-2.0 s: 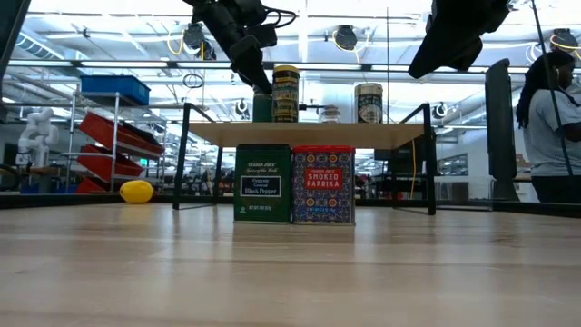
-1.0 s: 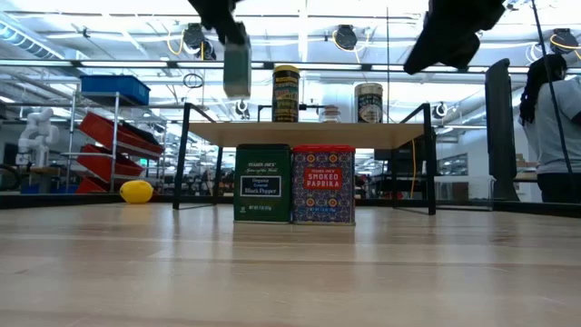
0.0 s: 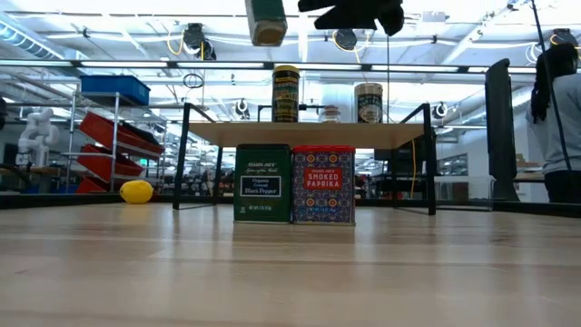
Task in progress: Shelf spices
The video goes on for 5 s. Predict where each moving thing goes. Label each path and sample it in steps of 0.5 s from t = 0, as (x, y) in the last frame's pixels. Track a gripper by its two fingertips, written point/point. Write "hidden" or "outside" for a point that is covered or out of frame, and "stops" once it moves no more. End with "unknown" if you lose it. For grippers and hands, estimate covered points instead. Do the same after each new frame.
green oregano jar: (266, 9) (286, 19) (305, 28) (325, 38) (326, 36) (327, 32) (338, 22) (347, 13) (349, 8) stops
robot's left gripper: outside (274, 16)/outside (307, 30)/(326, 10) (311, 26)/(332, 7) (312, 23)/(333, 4) (312, 21)/(334, 3) outside outside outside outside outside
robot's right gripper: (303, 8)/(317, 24) outside/(323, 13) (302, 5)/(324, 23) (313, 28)/(339, 36) (312, 49)/(332, 50) (313, 48)/(328, 50) (309, 48)/(323, 55) outside/(337, 3) outside/(329, 1) outside/(329, 2) outside/(329, 12)

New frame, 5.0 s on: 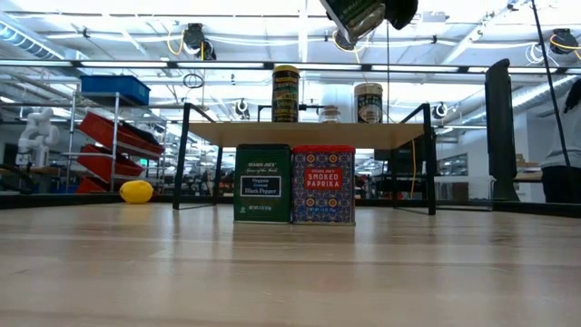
green oregano jar: (349, 4) (350, 4) (345, 7) (340, 11) (339, 20) (342, 31) (350, 39) (358, 47) (366, 81) (373, 115) (381, 149)
robot's left gripper: outside outside outside outside (331, 7)/outside (331, 9)/outside (331, 8)/outside outside outside outside outside
robot's right gripper: outside/(329, 12) outside/(328, 10) outside/(329, 11) outside/(329, 11) (326, 0)/(329, 29) (330, 17)/(332, 37) (330, 18)/(332, 35) (351, 43)/(352, 58) (383, 115)/(383, 127) (383, 125)/(382, 138) (369, 142)/(370, 153)

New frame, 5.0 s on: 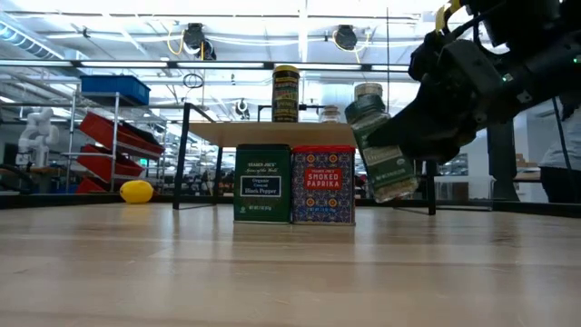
green oregano jar: (381, 149) (364, 166) (362, 169) (362, 172) (369, 173) (369, 173) (360, 173) (346, 173) (341, 173) (337, 173) (335, 174)
green black pepper tin: (262, 183) (245, 183) (236, 183) (228, 183) stops
red and blue paprika tin: (323, 185) (306, 185) (296, 185) (288, 184) (288, 184) (288, 184) (288, 184) (287, 184) (285, 184) stops
robot's left gripper: outside outside outside outside (225, 52)/(212, 42) (192, 114)/(182, 117) (185, 144)/(177, 149) (195, 148)/(189, 150) (201, 147)/(195, 146) (191, 157)/(182, 159) (218, 68)/(214, 65)
robot's right gripper: (369, 142)/(370, 153) (353, 161)/(356, 170) (336, 167)/(341, 174) (342, 163)/(344, 173) (388, 95)/(384, 118) (422, 154)/(418, 163) (394, 196)/(394, 196) (375, 204)/(375, 204) (363, 195)/(363, 195) (363, 197)/(363, 197) (383, 110)/(383, 110)

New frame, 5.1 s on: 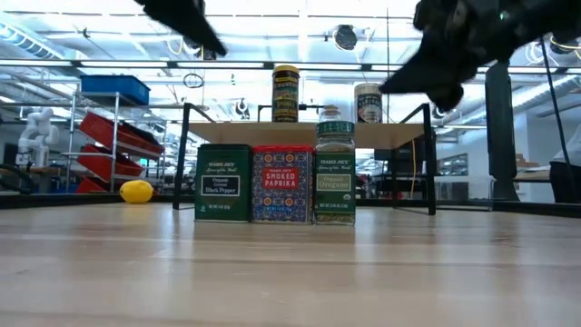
small corked glass jar: (330, 120) (330, 120) (330, 120) (330, 120) (330, 120) (330, 120) (330, 120) (330, 120) (333, 99) (335, 74) (337, 58)
robot's left gripper: (227, 54)/(225, 53) (250, 40)/(252, 40) (244, 23)/(248, 22) (242, 20)/(246, 17) (242, 21)/(246, 18) (242, 21)/(246, 18) (242, 21)/(246, 18) (242, 21)/(246, 18) (242, 21)/(246, 18) (244, 19)/(248, 15) (252, 1)/outside
robot's right gripper: (381, 89)/(381, 89) (355, 19)/(355, 19) (333, 41)/(333, 41) (325, 78)/(325, 82) (329, 102)/(330, 109) (328, 110)/(330, 117) (328, 113)/(329, 117) (328, 115)/(329, 120) (328, 115)/(329, 119) (332, 87)/(331, 92) (327, 10)/(321, 22)

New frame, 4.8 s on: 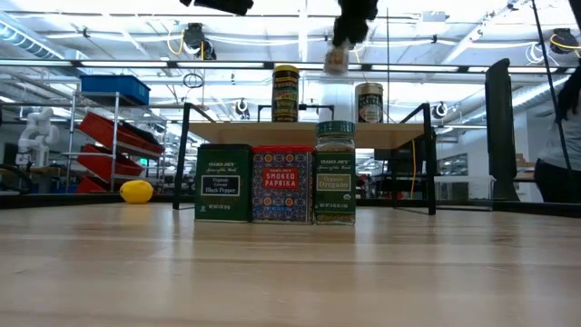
small corked glass jar: (337, 58) hidden hidden hidden (264, 0) (262, 0) (244, 9) (193, 56) (165, 114) (160, 147) (163, 167)
robot's left gripper: (247, 11)/(252, 6) (259, 1)/outside outside outside (283, 0)/outside outside (263, 20)/outside (198, 86)/(190, 74) (179, 132)/(174, 124) (169, 160)/(165, 155) (179, 180)/(175, 181)
robot's right gripper: (336, 44)/(333, 53) outside outside outside outside outside outside outside outside outside outside

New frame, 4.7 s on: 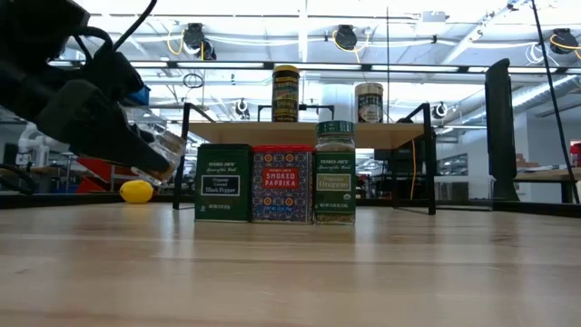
small corked glass jar: (159, 158) (166, 173) (169, 184) (166, 188) (163, 192) (158, 192) (155, 192) (158, 192) (169, 192) (176, 192) (174, 193)
robot's left gripper: (171, 171)/(167, 169) (178, 190)/(173, 191) (181, 201)/(175, 203) (186, 194)/(178, 195) (195, 147)/(189, 139) (161, 151)/(148, 138) (120, 179)/(105, 171) (125, 192)/(119, 190) (156, 186)/(152, 184) (156, 153)/(151, 148) (178, 73)/(175, 68)
robot's right gripper: outside outside outside outside outside outside outside outside outside outside outside/(338, 9)

